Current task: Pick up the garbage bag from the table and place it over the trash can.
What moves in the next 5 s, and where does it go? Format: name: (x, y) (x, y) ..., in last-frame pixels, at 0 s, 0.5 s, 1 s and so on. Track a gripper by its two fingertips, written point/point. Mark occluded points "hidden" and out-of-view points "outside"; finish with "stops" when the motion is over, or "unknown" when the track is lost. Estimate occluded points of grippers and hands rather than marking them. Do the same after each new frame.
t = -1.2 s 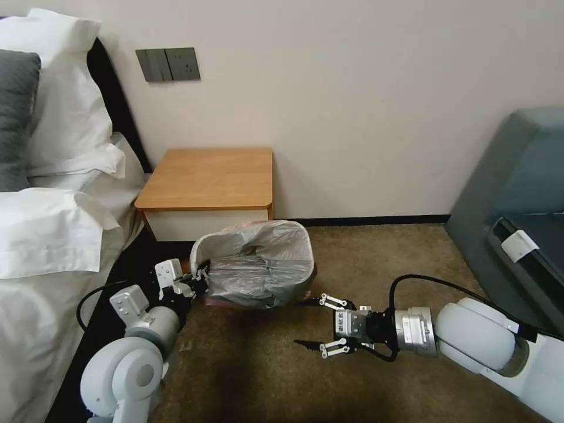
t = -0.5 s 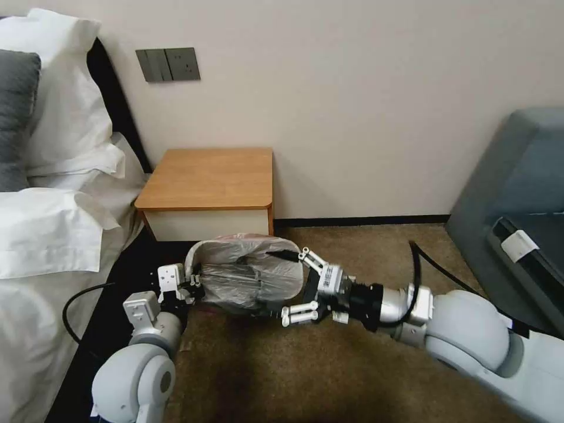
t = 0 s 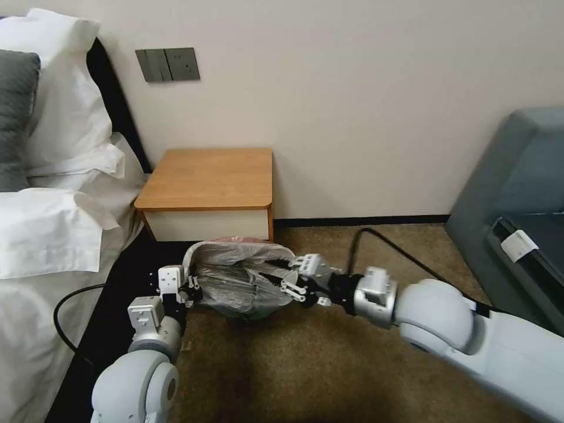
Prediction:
pale green trash can: (241, 279) (241, 283) (242, 284) (243, 286) (244, 285) (253, 290) (263, 306) (271, 327) (273, 329) (273, 318) (273, 318)
gray plastic garbage bag: (241, 278) (241, 281) (243, 283) (244, 286) (246, 285) (254, 289) (264, 305) (273, 326) (275, 328) (274, 312) (274, 312)
robot's left gripper: (193, 263)/(194, 263) (193, 267)/(195, 267) (193, 268)/(195, 267) (193, 270)/(195, 270) (191, 269)/(193, 268) (201, 276)/(202, 276) (219, 291)/(220, 290) (226, 313)/(227, 313) (226, 320)/(230, 319) (218, 314)/(240, 310) (196, 296)/(231, 290)
robot's right gripper: (269, 262)/(263, 274) (244, 273)/(244, 274) (236, 277)/(236, 278) (234, 279)/(234, 279) (230, 278)/(230, 278) (255, 273)/(255, 273) (315, 221)/(298, 234) (367, 199)/(329, 212) (356, 203)/(318, 218) (353, 209)/(316, 223) (349, 222)/(313, 234)

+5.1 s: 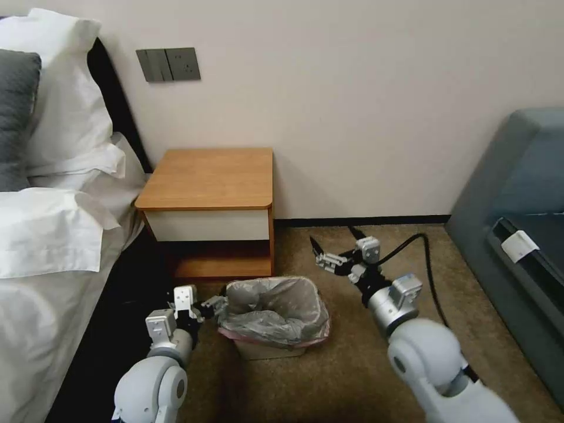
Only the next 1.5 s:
robot's left gripper: (189, 290)/(225, 285) (175, 276)/(213, 272) (171, 277)/(209, 273) (171, 277)/(209, 273)
robot's right gripper: (349, 229)/(312, 239) (353, 257)/(316, 263) stops

